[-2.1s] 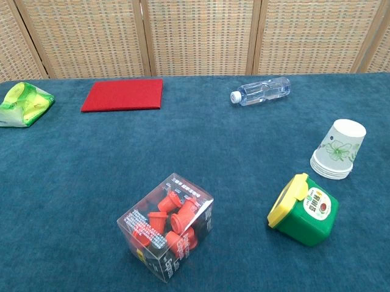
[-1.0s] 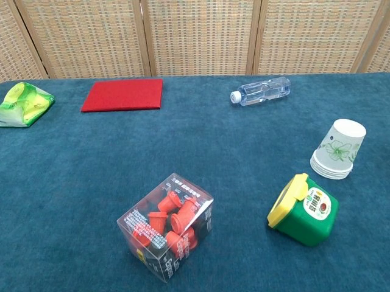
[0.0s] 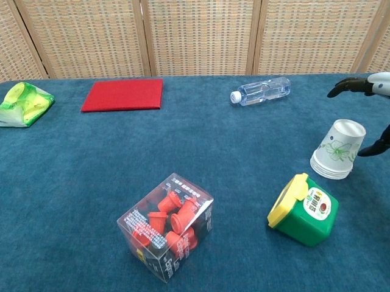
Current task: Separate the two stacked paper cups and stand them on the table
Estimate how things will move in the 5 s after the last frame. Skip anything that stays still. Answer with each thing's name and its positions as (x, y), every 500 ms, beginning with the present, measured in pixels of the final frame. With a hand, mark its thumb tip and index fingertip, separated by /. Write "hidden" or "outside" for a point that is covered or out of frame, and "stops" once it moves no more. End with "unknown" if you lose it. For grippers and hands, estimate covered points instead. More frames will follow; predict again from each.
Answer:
stack of white floral paper cups: (339, 149) (339, 149) (336, 149) (328, 125) (322, 86) (316, 63) (313, 59) (305, 45) (281, 43) (256, 47) (250, 52)
single white floral paper cup: (337, 153) (337, 153) (335, 153) (325, 129) (319, 90) (312, 66) (309, 63) (301, 49) (277, 46) (252, 50) (246, 56)
left robot hand: outside outside outside outside outside outside (38, 99)/(42, 45) (87, 94)/(93, 57) (97, 91)/(103, 59) (115, 84)/(121, 62) (141, 79)/(146, 67)
right robot hand: (358, 154)/(328, 96) (347, 165)/(322, 121) (336, 162)/(325, 137) (326, 137)/(320, 112) (317, 95)/(315, 72) (310, 67)/(309, 46) (307, 64)/(306, 43) (299, 49)/(300, 28) (275, 44)/(277, 25) (249, 47)/(253, 28) (243, 53)/(248, 33)

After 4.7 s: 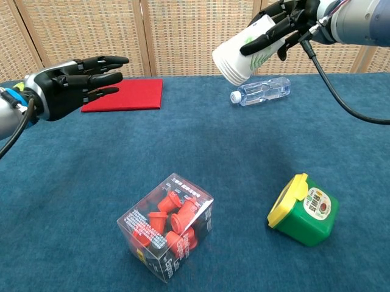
stack of white floral paper cups: (248, 50) (251, 53) (258, 52) (264, 53) (267, 57) (268, 60) (273, 60) (274, 61) (276, 63) (277, 65) (279, 64)
single white floral paper cup: (244, 54) (247, 57) (254, 55) (260, 56) (262, 60) (264, 63) (268, 63) (269, 65) (272, 67) stops
left robot hand: (122, 76)/(129, 61) (154, 80)/(158, 71) (181, 80)/(182, 71) (200, 81)/(200, 73) (210, 82)/(212, 75) (226, 83)/(228, 76) (236, 84)/(238, 77) (244, 84)/(243, 77) (250, 83)/(248, 76) (253, 85)/(250, 78) (252, 85)/(251, 78)
right robot hand: (241, 51)/(246, 32) (244, 54)/(249, 33) (251, 53)/(256, 32) (257, 54)/(261, 33) (260, 58)/(264, 37) (263, 61)/(265, 40) (267, 60)/(269, 40) (268, 62)/(271, 41) (270, 64)/(272, 43) (271, 67)/(272, 45) (273, 66)/(274, 44)

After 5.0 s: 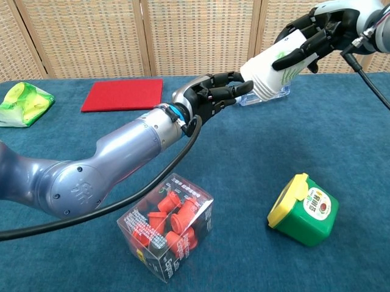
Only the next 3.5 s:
stack of white floral paper cups: (279, 64) (286, 61) (302, 49) (332, 59) (361, 97) (375, 130) (349, 156) (345, 158)
single white floral paper cup: (274, 69) (260, 76) (221, 74) (172, 75) (111, 98) (82, 146) (89, 161) (91, 162)
left robot hand: (252, 85)/(251, 78) (244, 91)/(242, 84) (211, 89)/(206, 79) (162, 88)/(155, 77) (98, 111)/(91, 101) (60, 144)/(76, 122) (32, 139)/(57, 88) outside
right robot hand: (273, 66)/(274, 44) (280, 62)/(281, 41) (296, 49)/(298, 28) (326, 62)/(326, 40) (356, 105)/(352, 81) (374, 141)/(367, 115) (384, 148)/(366, 96) outside

